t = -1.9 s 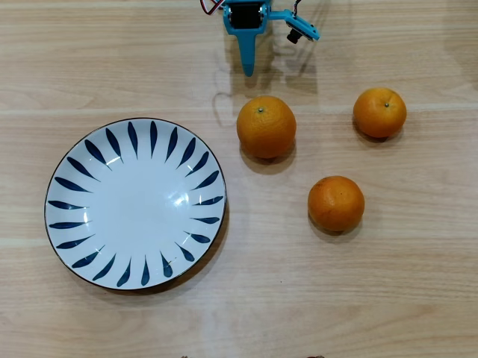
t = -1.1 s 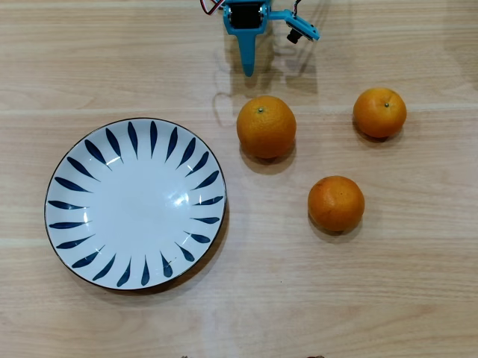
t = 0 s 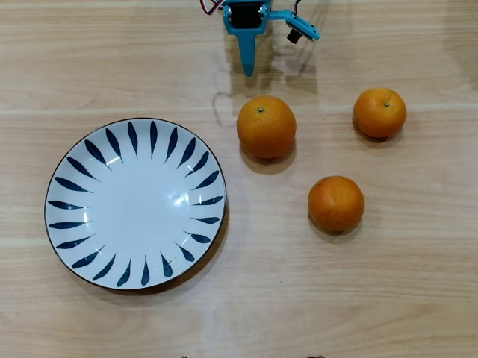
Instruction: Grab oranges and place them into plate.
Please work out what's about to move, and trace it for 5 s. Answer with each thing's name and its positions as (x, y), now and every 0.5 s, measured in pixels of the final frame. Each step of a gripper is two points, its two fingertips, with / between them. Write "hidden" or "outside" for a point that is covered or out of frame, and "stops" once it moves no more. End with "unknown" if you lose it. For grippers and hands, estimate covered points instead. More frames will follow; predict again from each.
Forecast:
large orange: (267, 127) (267, 127) (267, 127) (267, 127) (267, 127) (267, 127) (267, 127) (267, 127) (269, 133) (239, 135) (183, 123)
gripper: (250, 78)/(250, 78) (251, 64)/(251, 64) (265, 64)/(265, 64) (274, 64)/(274, 64) (283, 62)/(232, 73) (292, 86)/(232, 95) (290, 123)/(235, 125) (291, 124)/(241, 126) (292, 127)/(257, 129) (276, 139)/(235, 145) (199, 123)/(162, 121)

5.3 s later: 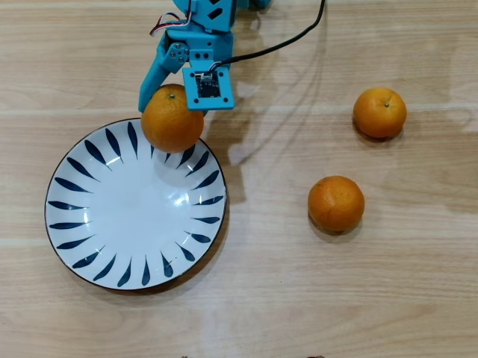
large orange: (173, 119) (132, 149) (106, 164) (89, 166) (84, 175) (87, 172) stops
gripper: (196, 120)/(159, 118) (175, 151)/(135, 148) (113, 171)/(71, 168) (119, 166)/(76, 164) (122, 163)/(71, 161) (245, 143)/(234, 145) (346, 147)/(315, 157) (354, 165)/(323, 175) (376, 169)/(331, 188) (378, 190)/(333, 209) (370, 208)/(328, 225)

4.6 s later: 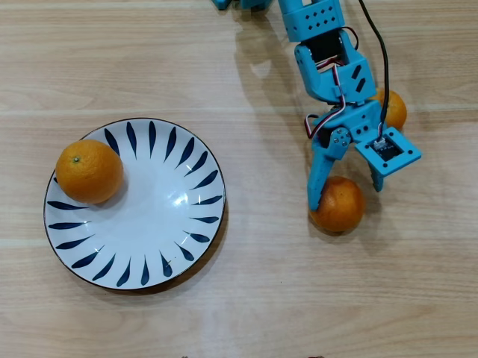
dark orange: (337, 204) (332, 206) (335, 207) (338, 201) (219, 165) (145, 140) (141, 139) (170, 169) (166, 167) stops
gripper: (377, 197)/(333, 215) (369, 209)/(328, 225) (368, 211)/(334, 224) (367, 211)/(332, 224) (268, 192)/(222, 194) (159, 160)/(117, 150) (159, 159)/(119, 148) (163, 157)/(103, 142) (226, 144)/(204, 142) (320, 36)/(312, 40) (362, 21)/(348, 33)

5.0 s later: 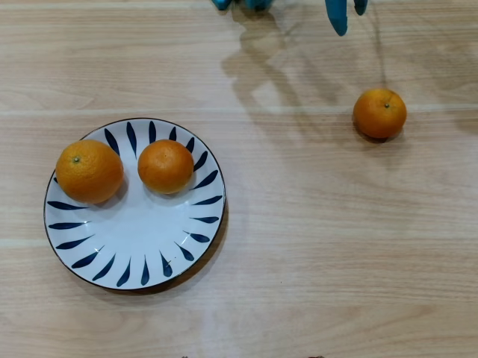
small orange with stem: (379, 113) (379, 113) (379, 113) (380, 120) (380, 128) (359, 134) (248, 139) (152, 180) (115, 229) (128, 242) (137, 249)
gripper: (362, 21)/(348, 33) (396, 47)/(359, 76) (409, 89)/(374, 117) (404, 102)/(369, 129) (403, 106)/(378, 123) (386, 137)/(360, 156) (258, 149)/(217, 152) (162, 209)/(117, 206) (134, 242)/(94, 237) (147, 245)/(92, 239) (217, 171)/(217, 171)

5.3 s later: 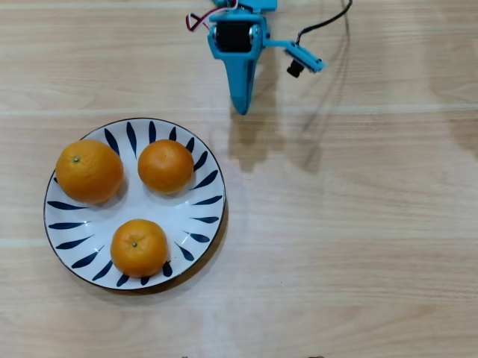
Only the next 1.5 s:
gripper: (246, 116)/(246, 116) (253, 80)/(253, 80) (258, 77)/(258, 77) (258, 77)/(258, 77)

